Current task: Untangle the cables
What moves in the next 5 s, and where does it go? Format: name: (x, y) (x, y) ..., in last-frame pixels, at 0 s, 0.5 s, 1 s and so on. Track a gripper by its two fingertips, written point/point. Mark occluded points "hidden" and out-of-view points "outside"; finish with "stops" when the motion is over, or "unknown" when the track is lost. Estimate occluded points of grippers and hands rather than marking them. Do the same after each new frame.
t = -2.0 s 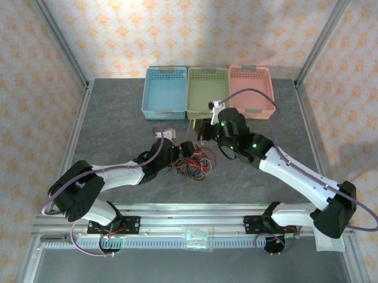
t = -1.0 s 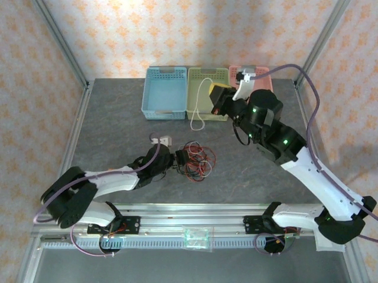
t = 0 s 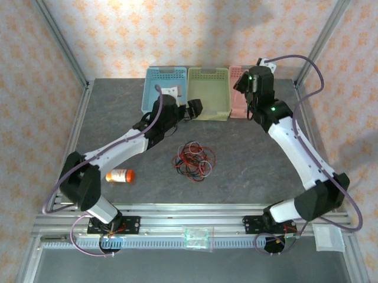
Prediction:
short white cable: (238, 96) (247, 92) (245, 97) stops
robot's left gripper: (183, 105)/(199, 102) (208, 93)/(224, 91) (219, 102)/(236, 102) (207, 114)/(224, 114) (181, 137)/(198, 137) (173, 151)/(189, 149) (176, 157)/(191, 155) (174, 159)/(192, 157) (176, 160)/(194, 159) (180, 158)/(198, 158) (180, 159)/(199, 158)
robot's right gripper: (248, 75)/(248, 75) (259, 73)/(259, 73) (254, 75)/(258, 78) (246, 82)/(255, 87) (216, 117)/(225, 118) (202, 142)/(210, 142) (211, 164)/(218, 165) (208, 167)/(214, 169) (208, 169)/(213, 171) (212, 171)/(213, 172) (210, 153)/(210, 153)

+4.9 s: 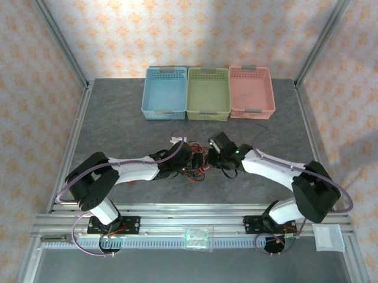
long white cable: (200, 156) (206, 145) (213, 134) (223, 121) (232, 113) (241, 108) (244, 99) (224, 104) (206, 104) (197, 100) (193, 111)
robot's left gripper: (181, 158)/(199, 158) (178, 159)/(197, 159) (177, 160)/(196, 160) (177, 160)/(196, 160) (176, 160)/(195, 160) (176, 160)/(195, 160) (176, 160)/(195, 160) (174, 146)/(193, 151) (182, 122)/(199, 129) (196, 108)/(211, 115) (203, 106)/(204, 107)
robot's right gripper: (211, 160)/(211, 160) (214, 137)/(214, 137) (225, 116)/(225, 116) (246, 99)/(246, 99) (265, 85)/(265, 85) (276, 80)/(276, 80) (297, 53)/(297, 53) (240, 55)/(240, 55) (224, 49)/(224, 49) (219, 50)/(219, 50) (226, 53)/(226, 53)

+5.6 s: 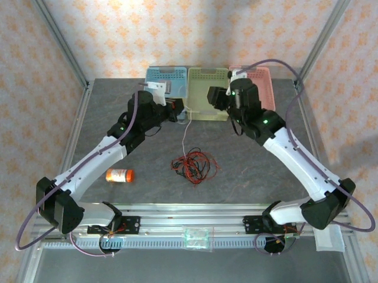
long white cable: (187, 125) (186, 114) (185, 104) (185, 96) (185, 87) (195, 79) (218, 86) (240, 93) (245, 97) (245, 96) (245, 93)
robot's left gripper: (184, 100)/(184, 100) (177, 87)/(177, 87) (176, 80)/(176, 80) (176, 76)/(177, 76) (162, 73)/(162, 73) (175, 78)/(175, 78) (218, 80)/(218, 80) (237, 83)/(237, 83) (235, 88)/(241, 85) (225, 84)/(240, 81) (210, 92)/(228, 92)
robot's right gripper: (212, 89)/(222, 90) (199, 119)/(210, 119) (183, 130)/(190, 129) (179, 133)/(183, 132) (186, 119)/(186, 119) (207, 91)/(207, 91) (242, 87)/(242, 87) (262, 85)/(262, 85) (261, 78)/(261, 78) (258, 78)/(258, 78) (267, 75)/(267, 75)

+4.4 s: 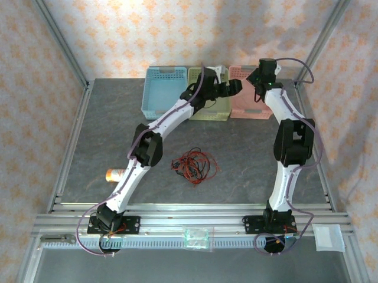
robot's left gripper: (227, 87)/(240, 84) (216, 87)/(233, 86) (186, 104)/(205, 105) (180, 117)/(199, 117) (176, 122)/(195, 122) (180, 127)/(195, 127) (186, 127)/(201, 126) (205, 105)/(219, 107) (232, 100)/(243, 104) (244, 93)/(249, 95) (243, 95)/(243, 95)
robot's right gripper: (257, 77)/(257, 77) (265, 75)/(265, 75) (265, 77)/(265, 77) (267, 70)/(268, 71) (258, 68)/(267, 74) (243, 88)/(253, 94) (257, 88)/(269, 89) (256, 84)/(267, 87) (252, 83)/(261, 87) (250, 84)/(259, 88) (264, 90)/(274, 94)

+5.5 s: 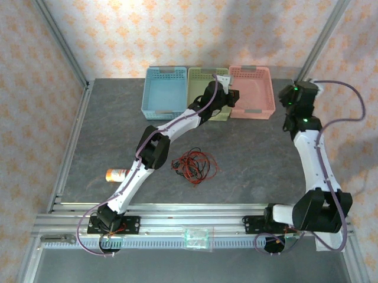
black cable: (193, 163) (193, 163) (193, 163) (193, 163) (193, 163) (193, 163) (193, 163) (193, 163) (193, 162) (194, 156) (196, 140)
robot's left gripper: (238, 91)/(238, 91) (239, 88)/(239, 88) (234, 87)/(246, 88) (208, 93)/(224, 94) (179, 128)/(194, 131) (180, 151)/(190, 153) (185, 147)/(192, 147) (191, 148)/(196, 148) (194, 148)/(194, 148) (196, 141)/(196, 141) (196, 118)/(196, 118)
robot's right gripper: (289, 90)/(297, 98) (314, 93)/(319, 103) (300, 98)/(306, 106) (257, 122)/(264, 127) (214, 141)/(222, 142) (202, 153)/(209, 150) (203, 152)/(209, 148) (205, 156)/(211, 153) (205, 157)/(210, 155) (205, 159)/(207, 158) (204, 159)/(207, 158)

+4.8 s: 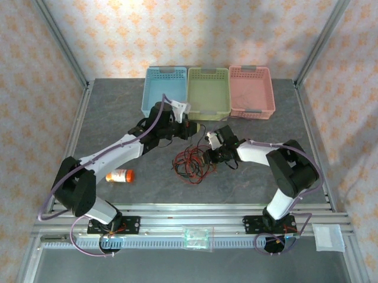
black cable: (196, 147) (196, 129) (192, 109) (182, 87) (186, 80) (198, 85) (208, 82) (208, 86) (206, 92) (205, 97) (204, 100)
robot's left gripper: (199, 126)/(199, 126) (193, 106)/(193, 106) (184, 82)/(184, 82) (168, 50)/(168, 50) (176, 50)/(176, 50) (194, 56)/(194, 56) (205, 54)/(206, 54) (205, 55)/(205, 55) (199, 68)/(206, 67) (185, 69)/(204, 67) (168, 101)/(187, 100)
robot's right gripper: (204, 159)/(207, 158) (204, 158)/(207, 158) (205, 158)/(207, 158) (204, 158)/(206, 158) (204, 150)/(212, 147) (219, 122)/(229, 122) (228, 119)/(238, 121) (230, 122)/(239, 125) (227, 123)/(242, 130) (230, 121)/(247, 129) (217, 131)/(230, 135)

